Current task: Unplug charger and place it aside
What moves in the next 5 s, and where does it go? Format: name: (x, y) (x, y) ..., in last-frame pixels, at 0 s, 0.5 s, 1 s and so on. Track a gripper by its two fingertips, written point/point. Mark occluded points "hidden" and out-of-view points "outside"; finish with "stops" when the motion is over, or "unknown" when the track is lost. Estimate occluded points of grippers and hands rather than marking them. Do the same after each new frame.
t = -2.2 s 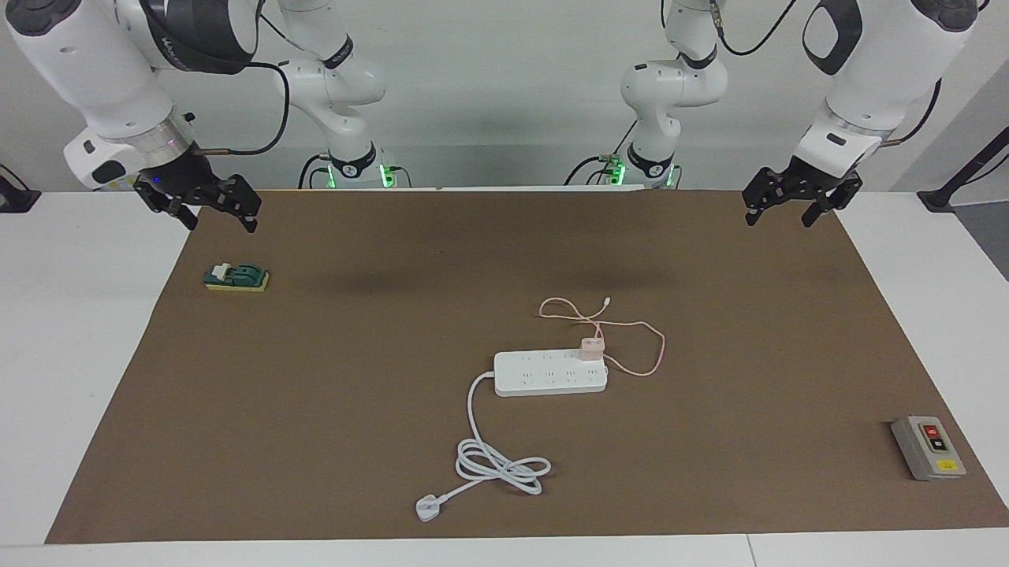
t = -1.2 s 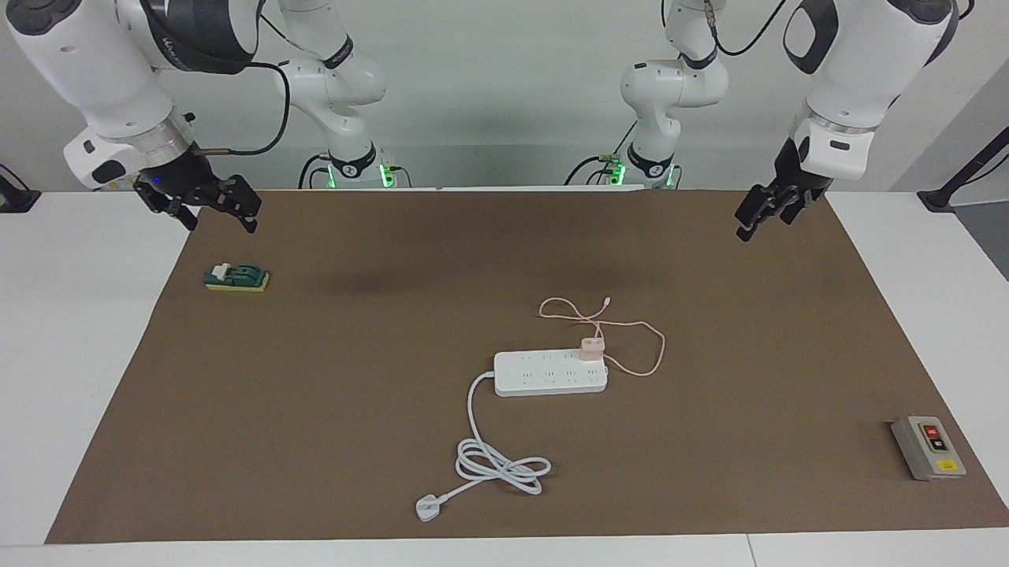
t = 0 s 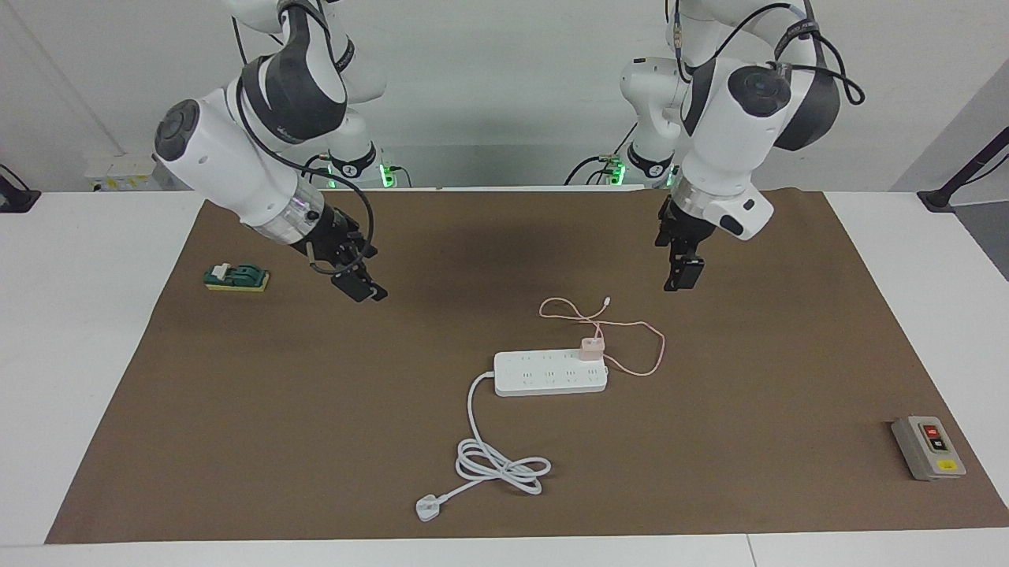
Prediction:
pink charger with cable: (591, 348) (591, 348) (591, 348) (591, 348) (591, 348) (591, 348) (591, 348) (591, 348) (591, 348) (590, 345) (596, 327)
robot's left gripper: (666, 294)/(656, 253) (634, 328)/(623, 288) (615, 357)/(603, 317) (605, 361)/(595, 321) (606, 363)/(595, 323) (598, 362)/(587, 323) (598, 362)/(587, 324) (598, 362)/(587, 324) (597, 361)/(587, 326) (595, 358)/(589, 337) (595, 357)/(591, 344)
robot's right gripper: (387, 265)/(394, 304) (463, 294)/(464, 336) (497, 316)/(499, 357) (498, 335)/(504, 375) (504, 342)/(512, 379) (503, 349)/(511, 386) (498, 358)/(504, 395) (506, 355)/(514, 392) stops

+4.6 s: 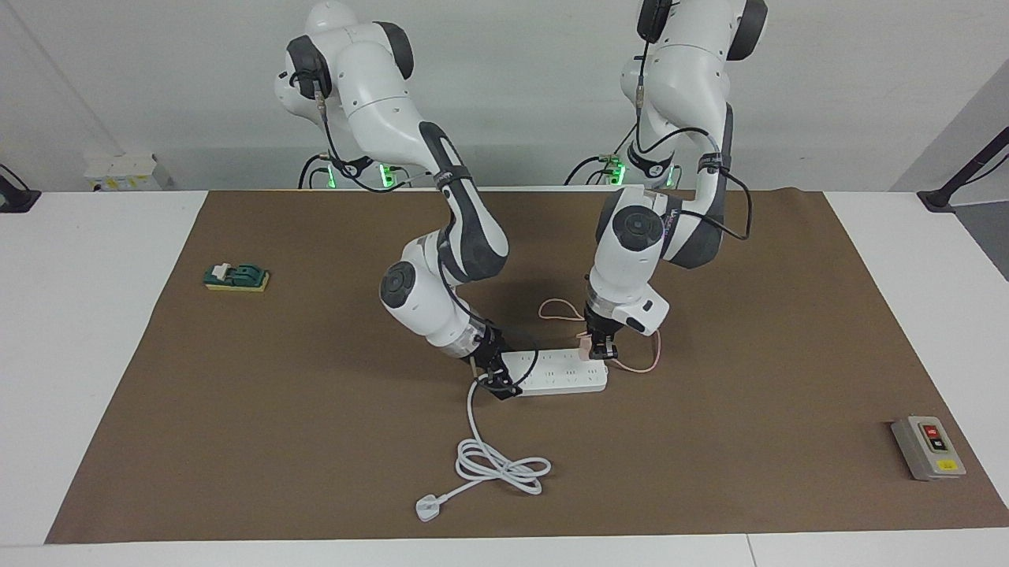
pink charger with cable: (590, 345) (597, 325) (604, 304) (615, 283) (682, 260) (733, 241) (755, 233) (759, 237) (747, 246) (727, 258) (720, 266)
robot's left gripper: (595, 358)/(591, 342) (595, 357)/(591, 344) (596, 353)/(594, 339) (623, 287)/(623, 273) (680, 272)/(687, 259) (728, 242)/(742, 235) (749, 230)/(764, 227) (760, 230)/(773, 230) (735, 250)/(748, 250) (719, 260)/(731, 262) (713, 274)/(724, 276)
robot's right gripper: (510, 356)/(518, 391) (510, 356)/(518, 391) (510, 356)/(518, 391) (510, 356)/(517, 391) (508, 355)/(516, 392) (476, 347)/(485, 385) (408, 300)/(413, 338) (335, 268)/(358, 300) (260, 256)/(303, 270) (220, 245)/(271, 249) (210, 237)/(263, 240)

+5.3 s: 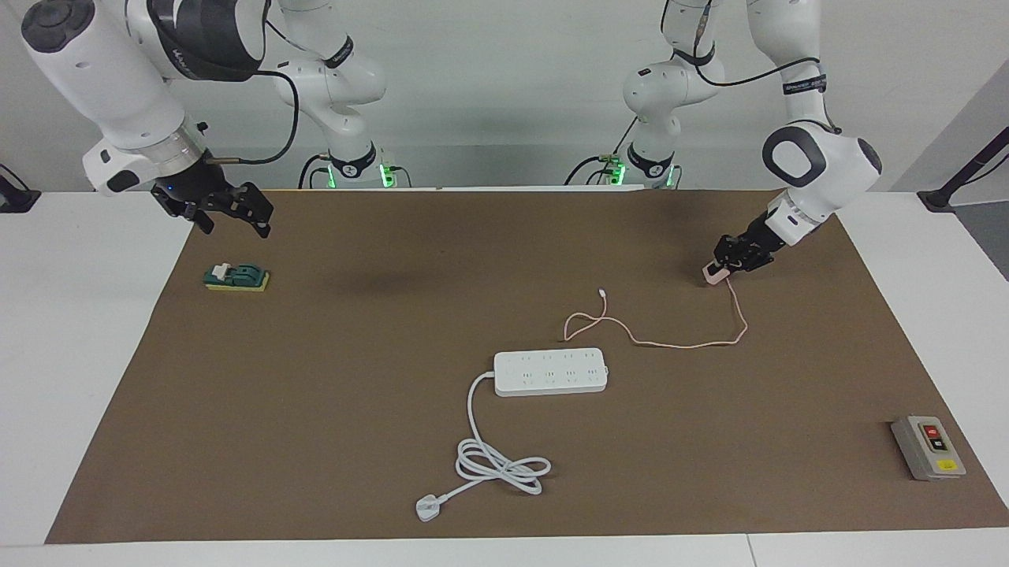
robot's left gripper: (711, 273)/(721, 276) (709, 264)/(732, 272) (723, 259)/(752, 269) (761, 244)/(795, 254) (778, 229)/(817, 230) (794, 209)/(838, 205) (793, 196)/(838, 190) (798, 197)/(846, 190) (790, 203)/(840, 198) (779, 202)/(830, 198) (773, 204)/(823, 201)

